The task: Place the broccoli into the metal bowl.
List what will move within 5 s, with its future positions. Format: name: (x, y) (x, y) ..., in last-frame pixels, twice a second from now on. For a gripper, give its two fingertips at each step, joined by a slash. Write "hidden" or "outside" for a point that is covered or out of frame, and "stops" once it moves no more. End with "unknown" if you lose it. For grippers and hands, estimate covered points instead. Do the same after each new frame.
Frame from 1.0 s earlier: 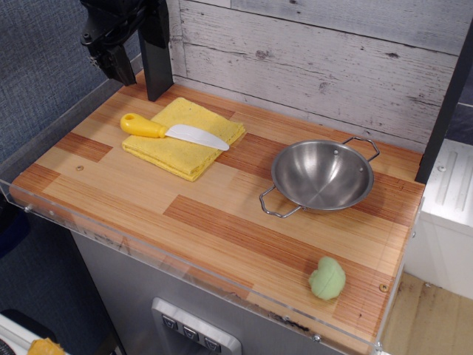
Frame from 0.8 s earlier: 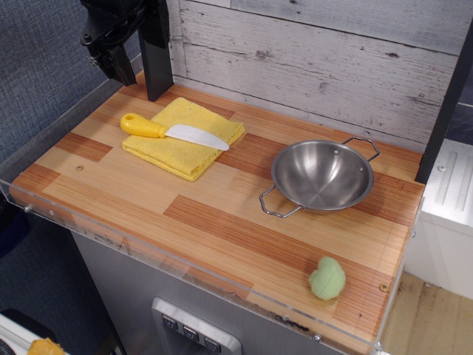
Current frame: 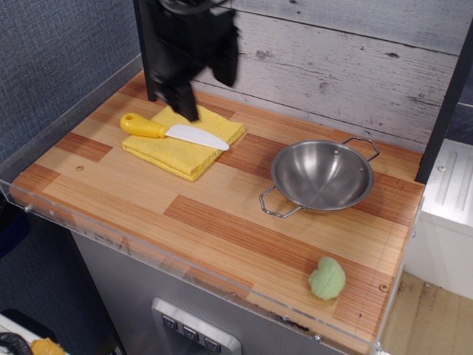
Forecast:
green toy broccoli: (327, 279) (327, 279) (327, 279) (327, 279) (327, 279) (329, 282) (334, 283) (333, 272) (330, 240) (334, 200) (338, 159)
black robot gripper: (192, 120)/(229, 85) (251, 173)/(298, 140) (298, 226)/(358, 197) (298, 246)/(366, 234) (271, 253)/(337, 248) (287, 273)/(355, 274) (310, 280)/(361, 285) (321, 269)/(345, 269) (319, 236)/(339, 236) (323, 197)/(343, 195) (327, 158)/(346, 155)

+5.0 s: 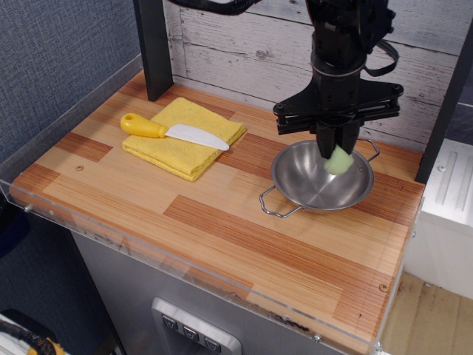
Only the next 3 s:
green toy broccoli: (338, 159) (321, 174) (314, 183) (312, 191) stops
black robot gripper: (327, 158)/(346, 155) (310, 172)/(329, 169) (302, 183)/(324, 179) (290, 189)/(339, 181) (288, 189)/(344, 181) (285, 147)/(345, 135) (272, 129)/(335, 115)

